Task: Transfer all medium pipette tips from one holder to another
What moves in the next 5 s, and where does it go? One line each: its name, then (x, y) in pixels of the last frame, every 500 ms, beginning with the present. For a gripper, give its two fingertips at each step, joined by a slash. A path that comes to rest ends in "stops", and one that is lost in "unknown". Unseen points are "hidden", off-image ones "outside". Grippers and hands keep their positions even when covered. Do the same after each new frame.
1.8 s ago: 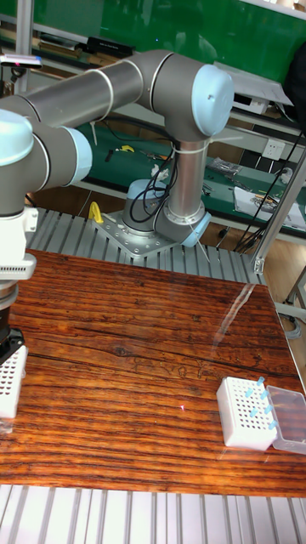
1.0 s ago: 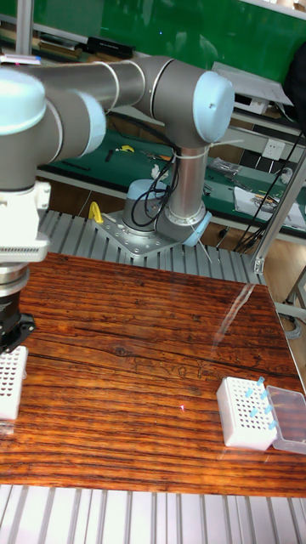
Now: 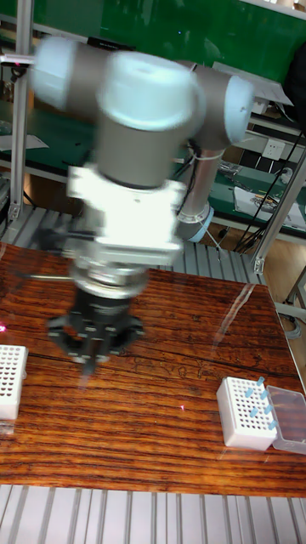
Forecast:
blue pipette tip: (85, 377) (144, 384) (173, 383) (202, 382) (215, 379) (224, 376) (229, 367) (235, 365) (238, 368) (239, 369) (239, 370)
black two-finger gripper: (84, 374)/(91, 375) (144, 379)/(153, 379) (174, 377)/(182, 377) (204, 375)/(211, 375) (217, 372)/(224, 372) (226, 369)/(234, 369) (231, 360)/(238, 360) (238, 358)/(245, 358) (241, 361)/(248, 361) (241, 363)/(249, 363) (241, 364)/(249, 364)

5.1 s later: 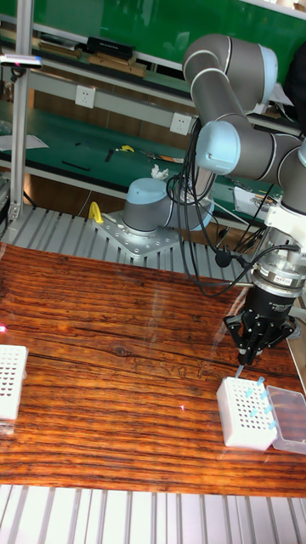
blue pipette tip: (240, 370) (239, 370) (239, 370) (238, 372) (236, 376) (235, 380) stops
black two-finger gripper: (241, 365)/(249, 365) (241, 365)/(249, 365) (241, 364)/(249, 365) (238, 365)/(247, 365) (229, 366)/(242, 365) (221, 367)/(237, 366) (198, 373)/(215, 371) (164, 379)/(180, 377) (145, 377)/(159, 377) (85, 378)/(110, 378) (53, 377)/(82, 376)

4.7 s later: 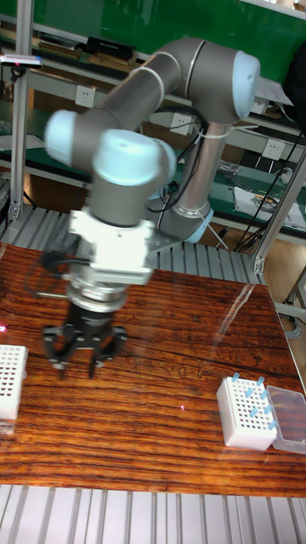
black two-finger gripper: (61, 379)/(91, 378) (47, 376)/(77, 375) (33, 372)/(63, 372) (18, 369)/(47, 369) (3, 367)/(32, 368) outside outside outside outside outside outside

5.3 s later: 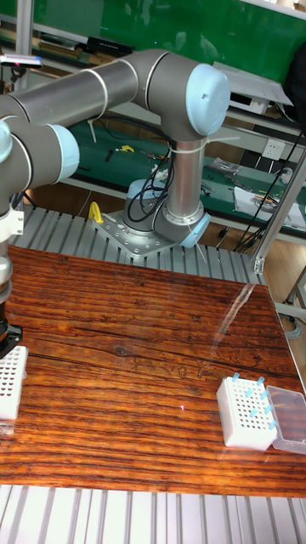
blue pipette tip: hidden hidden hidden hidden (9, 356) (18, 358) (41, 363) (108, 376) (163, 385) (200, 389) (236, 392)
black two-finger gripper: outside outside outside outside (5, 350)/(13, 351) (16, 353)/(24, 353) (39, 358)/(48, 357) (108, 370)/(115, 370) (164, 378)/(170, 379) (201, 382)/(208, 382) (238, 386)/(245, 386)

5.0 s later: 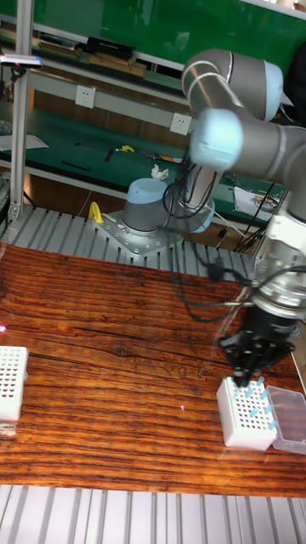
blue pipette tip: (236, 392) (239, 391) (243, 389) (246, 388) (245, 386) (245, 385) (244, 383) (243, 383) (243, 383) (241, 387) (239, 390)
black two-finger gripper: (238, 386)/(245, 386) (241, 385)/(248, 385) (245, 383)/(252, 384) (248, 382)/(255, 382) (247, 381)/(254, 381) (246, 380)/(253, 380) (245, 379)/(252, 379) (245, 379)/(251, 379) (244, 379)/(251, 379) (242, 380)/(252, 380) (239, 381)/(252, 380)

